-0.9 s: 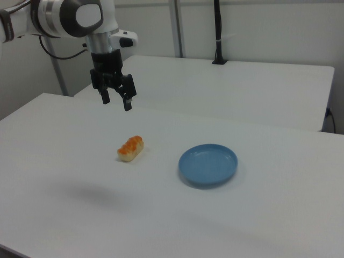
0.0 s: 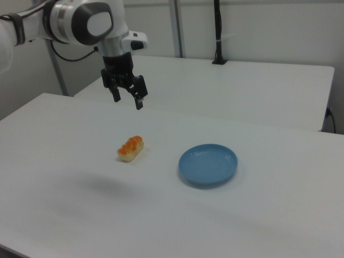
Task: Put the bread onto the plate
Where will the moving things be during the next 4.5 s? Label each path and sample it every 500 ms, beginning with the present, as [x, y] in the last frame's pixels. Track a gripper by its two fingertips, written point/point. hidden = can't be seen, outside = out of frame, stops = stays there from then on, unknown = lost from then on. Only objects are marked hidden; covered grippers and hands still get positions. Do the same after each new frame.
orange-topped bread: [131, 148] [131, 148] [131, 148] [131, 148] [137, 149] [162, 153] [187, 158] [207, 161] stops
gripper: [140, 108]/[120, 101] [144, 122]/[125, 116] [134, 139]/[115, 135] [137, 148]/[122, 146] [138, 143]/[129, 141] [182, 135]/[171, 135] [216, 157]/[205, 157] [219, 152]/[198, 152] [186, 117]/[164, 112] [121, 106]/[98, 101]

